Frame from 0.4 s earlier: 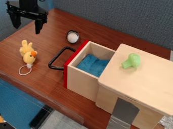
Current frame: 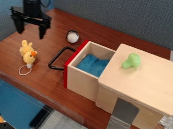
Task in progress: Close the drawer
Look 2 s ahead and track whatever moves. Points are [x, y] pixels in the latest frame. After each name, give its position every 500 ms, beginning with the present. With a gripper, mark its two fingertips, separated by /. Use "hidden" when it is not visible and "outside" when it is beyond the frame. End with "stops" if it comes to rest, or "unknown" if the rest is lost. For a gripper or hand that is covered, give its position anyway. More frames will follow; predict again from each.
wooden drawer with red front and black handle: [87, 68] [87, 68] [87, 69] [104, 77] [116, 83]
black robot gripper: [20, 34]/[41, 39] [39, 46]/[59, 52] [48, 59]/[64, 64] [67, 71]/[74, 74] [78, 76]/[82, 77]

